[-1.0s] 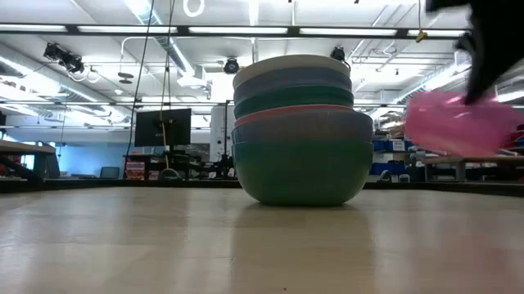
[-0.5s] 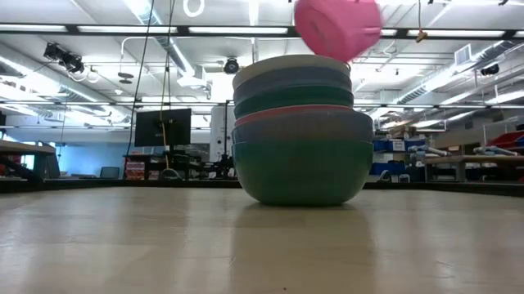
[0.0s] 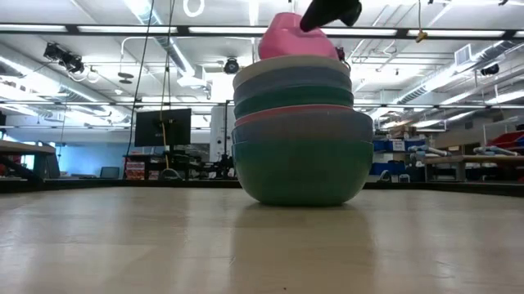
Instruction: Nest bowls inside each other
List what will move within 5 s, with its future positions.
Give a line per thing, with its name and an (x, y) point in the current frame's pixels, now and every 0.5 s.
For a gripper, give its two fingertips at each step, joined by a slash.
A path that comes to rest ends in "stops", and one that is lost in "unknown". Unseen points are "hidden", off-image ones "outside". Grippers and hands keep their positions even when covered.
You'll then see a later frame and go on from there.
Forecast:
left gripper: outside outside outside outside outside outside outside (130, 20)/(126, 11) (133, 31)/(130, 24) (139, 51)/(138, 46) (144, 69)/(143, 66)
right gripper: (303, 30)/(308, 33) (312, 30)/(318, 35) outside outside outside outside outside outside outside outside (414, 44)/(415, 41)

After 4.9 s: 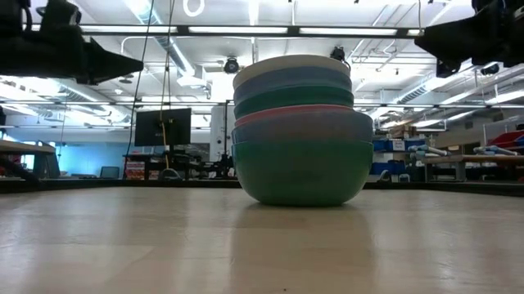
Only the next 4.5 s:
left gripper: (143, 67)/(143, 64) (144, 78)/(144, 75) (146, 90)/(145, 87) (147, 79)/(147, 76) stops
right gripper: (414, 42)/(416, 39) (412, 53)/(413, 49) (410, 63)/(411, 59) stops

